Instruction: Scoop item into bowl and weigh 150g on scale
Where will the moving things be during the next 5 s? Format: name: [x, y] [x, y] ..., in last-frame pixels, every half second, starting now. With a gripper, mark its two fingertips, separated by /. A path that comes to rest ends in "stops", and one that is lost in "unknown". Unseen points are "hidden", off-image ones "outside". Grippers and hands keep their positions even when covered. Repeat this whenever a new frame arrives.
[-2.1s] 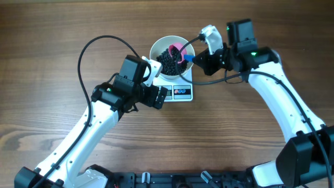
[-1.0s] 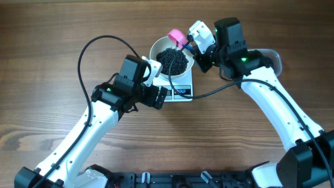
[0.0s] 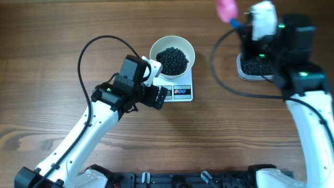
pink scoop with blue handle: [230, 14] [273, 52] [269, 65] [264, 66] [259, 66] [256, 66] [256, 66] [257, 65] [258, 64] [260, 64] [265, 61]
robot's right gripper: [241, 31]/[243, 30] [279, 62]/[280, 62] [273, 69]/[275, 69] [262, 73]/[264, 73] [260, 74]/[261, 74] [255, 72]/[256, 72] [262, 72]/[263, 72] [261, 71]/[262, 72] [264, 72]/[265, 72] [271, 71]/[272, 71] [277, 70]/[277, 70]

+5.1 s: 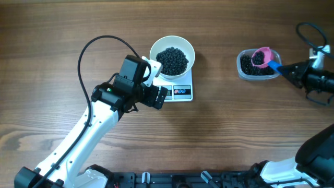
pink scoop with blue handle: [267, 60] [257, 48] [228, 43] [193, 46] [185, 45] [187, 39] [182, 42] [186, 40] [184, 42] [182, 44] [181, 44]
robot's right gripper: [279, 69]/[280, 70] [280, 61]/[280, 61] [244, 53]/[244, 54] [207, 53]/[208, 53] [199, 51]/[200, 51] [203, 48]/[203, 47] [197, 50]/[198, 50] [199, 50]/[200, 49] [197, 52]/[198, 51] [195, 53]/[196, 52] [195, 53]/[195, 52]

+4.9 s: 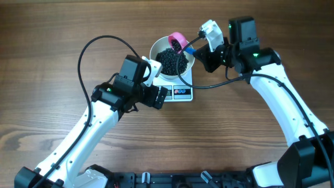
pink scoop with blue handle: [182, 44] [181, 44] [181, 44] [180, 43] [180, 44] [180, 45] [180, 45] [178, 45] [178, 45] [178, 45] [191, 38]

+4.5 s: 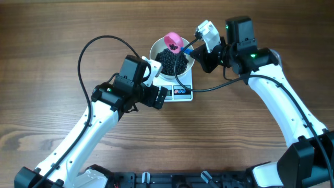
pink scoop with blue handle: [178, 45] [191, 38] [204, 32] [218, 25] [244, 43] [268, 61] [264, 69] [262, 71] stops
robot's right gripper: [192, 53]/[193, 53] [192, 53]/[193, 53] [193, 49]/[194, 49] [231, 36]/[232, 36] [277, 50]/[278, 51] [275, 68]/[276, 68] [270, 67]/[275, 72] [269, 71]/[287, 87] [282, 62]/[304, 78] [294, 46]/[318, 60] [302, 48]/[328, 63]

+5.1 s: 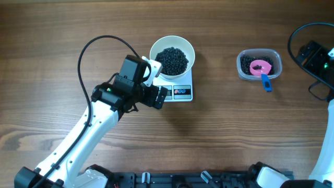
robot's right gripper: [302, 48]/[329, 64] [302, 48]/[329, 64] [302, 48]/[329, 64] [303, 48]/[330, 64] [305, 49]/[333, 64] [303, 37]/outside [292, 38]/[328, 47] [264, 72]/[296, 74] [256, 85]/[287, 86] [252, 91]/[281, 91] [246, 93]/[275, 94]

